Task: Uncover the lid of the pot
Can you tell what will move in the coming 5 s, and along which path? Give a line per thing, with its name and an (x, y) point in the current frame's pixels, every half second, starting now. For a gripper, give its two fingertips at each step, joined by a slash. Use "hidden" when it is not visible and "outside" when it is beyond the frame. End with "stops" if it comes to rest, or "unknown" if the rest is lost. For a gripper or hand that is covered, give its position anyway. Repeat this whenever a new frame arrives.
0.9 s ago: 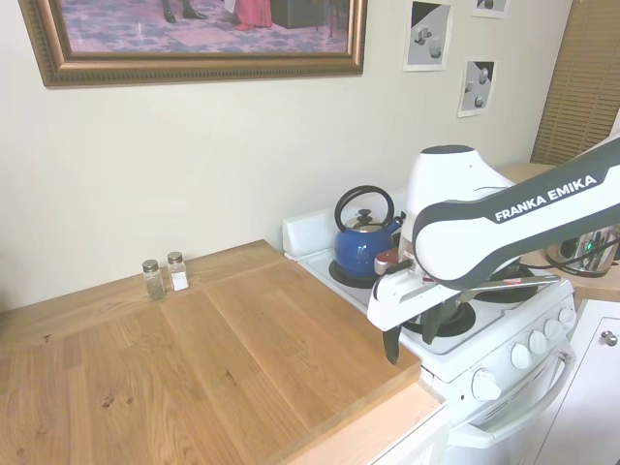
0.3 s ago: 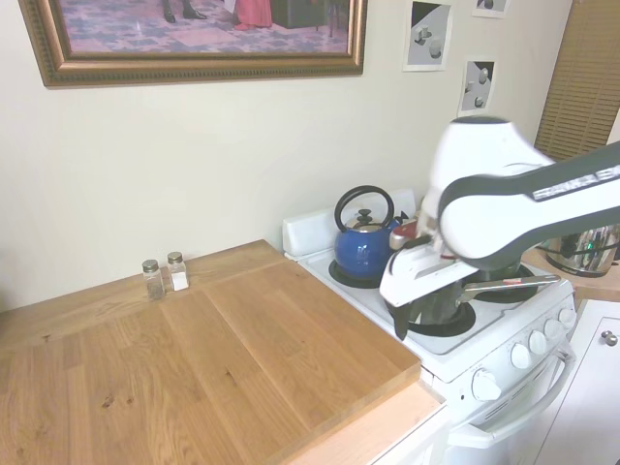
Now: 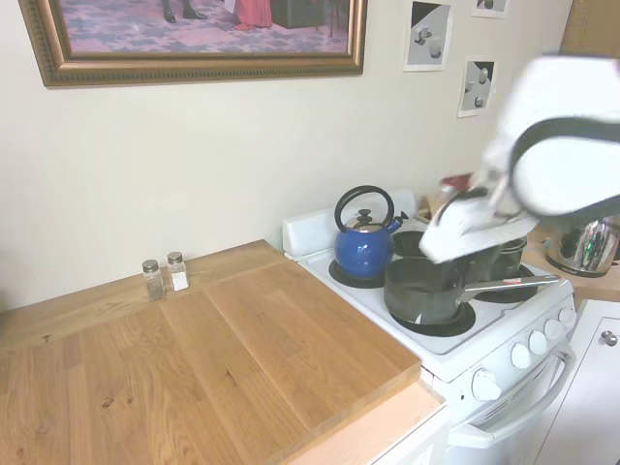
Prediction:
glass pot lid with black handle: (489, 233) (489, 233) (489, 233) (489, 233) (489, 233) (489, 233) (494, 221) (442, 225) (360, 257) (314, 287) (297, 305)
robot gripper: (435, 293)/(474, 284) (489, 216)/(526, 216) (513, 201)/(547, 201) (497, 213)/(523, 214) (484, 224)/(501, 225) (488, 224)/(499, 224) (497, 210)/(503, 210) (440, 212)/(447, 211) (354, 243)/(361, 242) (314, 276)/(321, 273) (301, 295)/(307, 292)

